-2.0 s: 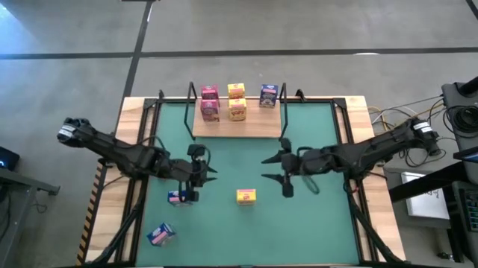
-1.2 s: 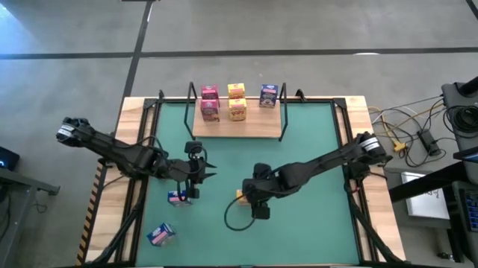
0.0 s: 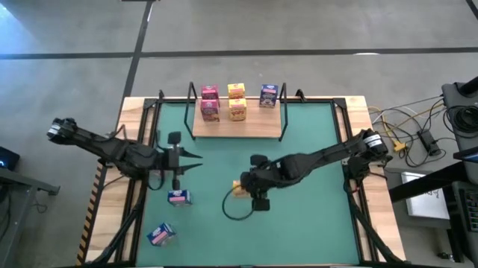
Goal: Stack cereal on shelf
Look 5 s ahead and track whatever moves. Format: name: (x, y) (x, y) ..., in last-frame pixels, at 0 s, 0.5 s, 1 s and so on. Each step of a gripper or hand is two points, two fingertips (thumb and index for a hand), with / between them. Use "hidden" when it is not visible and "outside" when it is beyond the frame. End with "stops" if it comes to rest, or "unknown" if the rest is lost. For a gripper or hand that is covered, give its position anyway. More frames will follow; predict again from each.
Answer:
yellow cereal box: (242, 188) (237, 146) (237, 133) (237, 128) (236, 126) stops
robot's right gripper: (247, 189)/(247, 181) (242, 147)/(242, 140) (242, 130)/(243, 123) (238, 127)/(238, 120) (239, 127)/(240, 121) (240, 125)/(241, 118) (240, 125)/(241, 117) (240, 125)/(242, 114) (244, 122)/(246, 113) (245, 130)/(245, 130) (245, 126)/(245, 126)

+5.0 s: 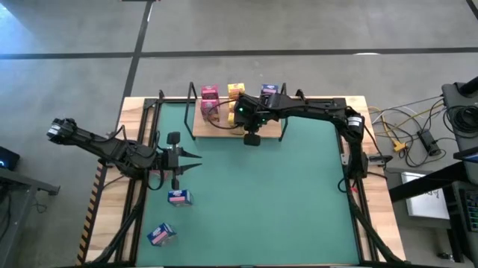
robot's right gripper: (245, 126)/(245, 126) (246, 127)/(246, 127) (247, 127)/(247, 127) (250, 114)/(250, 113) (250, 104)/(250, 104) (247, 107)/(247, 107) (248, 105)/(248, 104) (246, 100)/(247, 100) (233, 98)/(233, 98) (231, 105)/(232, 104) (233, 106)/(233, 106)

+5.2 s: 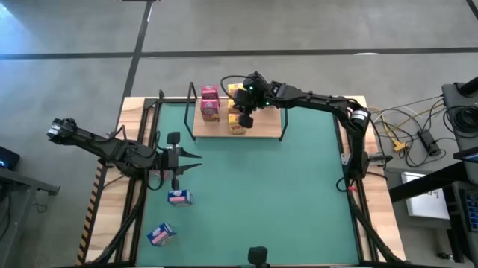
robot's left gripper: (202, 158)/(202, 163) (202, 158)/(202, 163) (202, 158)/(202, 163) (202, 158)/(202, 163) (202, 158)/(202, 163) (202, 158)/(202, 163) (202, 158)/(202, 163) (202, 158)/(202, 163) (202, 158)/(202, 163) (205, 158)/(205, 163) (217, 142)/(219, 147)
robot's right gripper: (234, 107)/(234, 107) (235, 107)/(235, 107) (240, 104)/(240, 104) (246, 100)/(246, 100) (239, 84)/(240, 84) (238, 83)/(239, 83) (240, 87)/(240, 86) (240, 88)/(241, 88) (239, 86)/(239, 86) (241, 90)/(241, 90) (258, 122)/(258, 122)

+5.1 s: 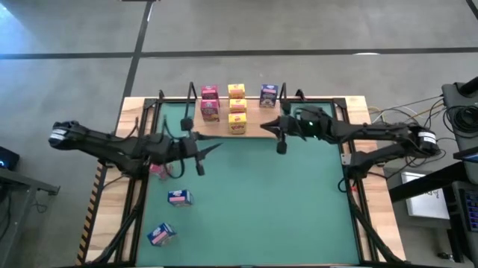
hand on the left: outside outside outside (203, 262)/(209, 245) (208, 252)/(211, 234) (205, 249)/(208, 231) stops
robot's left gripper: (221, 137)/(222, 142) (237, 114)/(238, 118) (241, 99)/(241, 103) (238, 85)/(239, 94) stops
robot's right gripper: (260, 125)/(260, 125) (269, 132)/(269, 132) stops

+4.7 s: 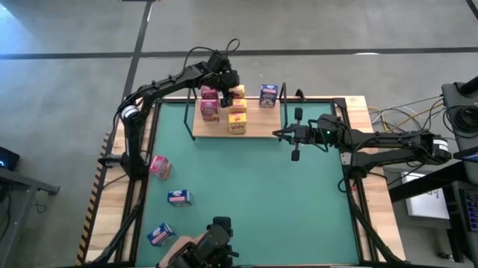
robot's left gripper: (238, 86)/(239, 95) (238, 81)/(238, 91) (240, 101)/(239, 111) (224, 114)/(225, 126) (228, 120)/(228, 120) (227, 123)/(227, 123) (223, 139)/(223, 139) (216, 171)/(216, 171) (199, 176)/(199, 182) (180, 188)/(182, 204) (173, 190)/(176, 204)
robot's right gripper: (272, 133)/(272, 132) (272, 133)/(272, 132) (272, 133)/(272, 133) (272, 133)/(272, 133) (272, 132)/(272, 132) (272, 132)/(272, 132) (272, 133)/(272, 132) (272, 133)/(272, 133) (277, 147)/(277, 147) (280, 160)/(280, 160) (281, 164)/(281, 164)

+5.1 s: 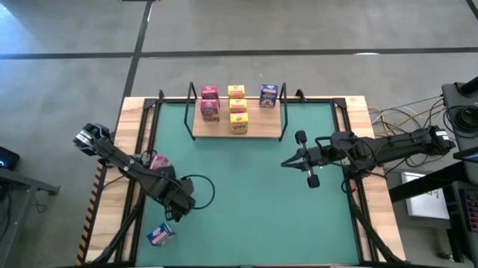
blue cereal box: hidden hidden hidden (211, 189) (248, 156) (260, 121) (263, 113) (264, 121) hidden hidden (258, 124)
robot's left gripper: (173, 189)/(176, 203) (178, 194)/(179, 203) (182, 195)/(183, 204) (202, 188)/(202, 193) (236, 154)/(236, 159) (249, 120)/(250, 125) (256, 111)/(257, 115) (260, 119)/(260, 124) (264, 118)/(264, 127) (266, 115)/(265, 125) (263, 128)/(263, 140)
robot's right gripper: (281, 165)/(281, 165) (281, 165)/(281, 165) (281, 165)/(281, 165) (282, 165)/(282, 165) (295, 177)/(295, 177) (298, 180)/(298, 180) (298, 180)/(298, 180) (297, 180)/(297, 180) (297, 181)/(297, 181) (297, 181)/(297, 181) (288, 168)/(288, 168)

